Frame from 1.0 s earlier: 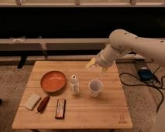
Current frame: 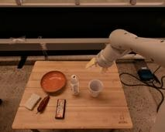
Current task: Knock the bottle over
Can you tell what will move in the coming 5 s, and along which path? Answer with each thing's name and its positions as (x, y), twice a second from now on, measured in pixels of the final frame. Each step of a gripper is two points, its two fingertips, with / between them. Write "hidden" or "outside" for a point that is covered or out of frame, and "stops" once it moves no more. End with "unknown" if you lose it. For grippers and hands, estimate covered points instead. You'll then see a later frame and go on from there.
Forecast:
robot's right gripper: (86, 71)/(100, 75) (86, 71)/(100, 75) (86, 71)/(100, 75) (86, 71)/(100, 75) (80, 72)/(94, 74) (63, 78)/(78, 74) (61, 81)/(75, 74) (59, 84)/(74, 78) (56, 89)/(71, 82) (55, 91)/(69, 84) (59, 85)/(72, 79)

